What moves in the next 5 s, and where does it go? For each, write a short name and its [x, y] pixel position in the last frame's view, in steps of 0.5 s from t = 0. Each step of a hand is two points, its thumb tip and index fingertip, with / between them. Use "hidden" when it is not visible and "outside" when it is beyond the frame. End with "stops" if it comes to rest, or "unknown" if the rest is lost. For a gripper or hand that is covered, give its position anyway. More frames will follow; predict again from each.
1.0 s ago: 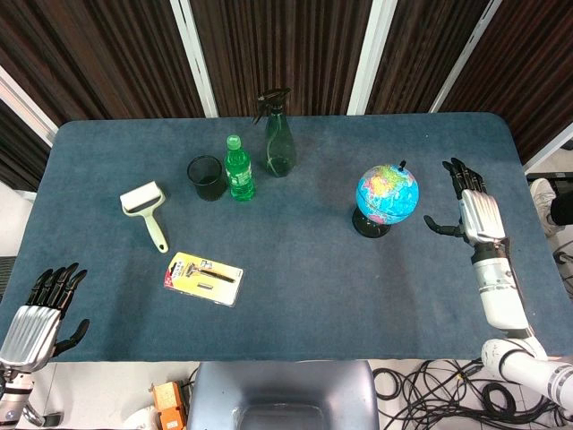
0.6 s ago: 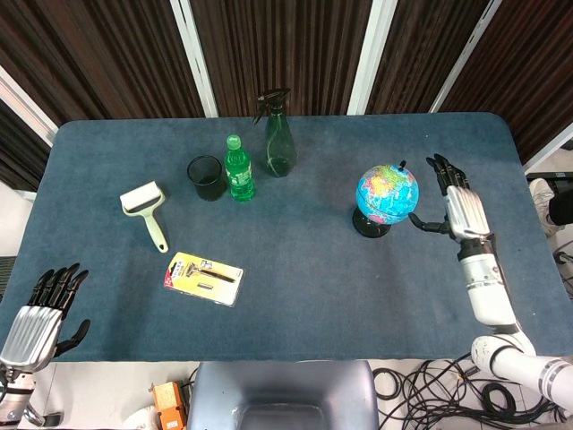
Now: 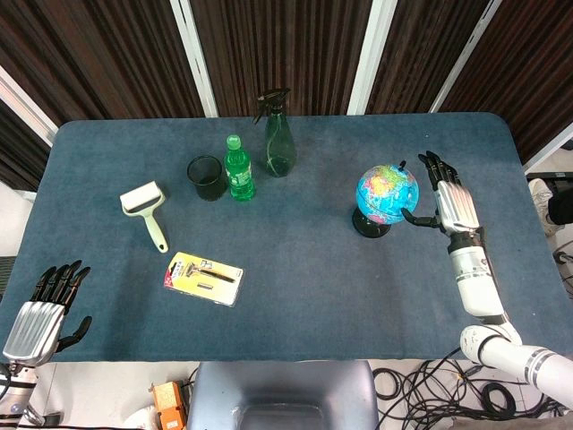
left robot hand: [90, 317]/[90, 268] [90, 317]/[90, 268] [87, 314]/[87, 265] [88, 314]/[88, 265] [94, 314]/[97, 265] [93, 315]/[95, 267] [91, 316]/[92, 267] [87, 314]/[87, 265] [81, 310]/[80, 261] [79, 307]/[76, 258] [80, 312]/[79, 263]
right robot hand: [403, 210]/[419, 155] [412, 206]/[430, 153] [423, 195]/[441, 145] [436, 195]/[455, 144] [422, 215]/[437, 160] [407, 215]/[420, 160] [408, 207]/[422, 154] [415, 200]/[429, 148] [413, 191]/[425, 140] [415, 186]/[428, 135] [444, 253]/[456, 199]

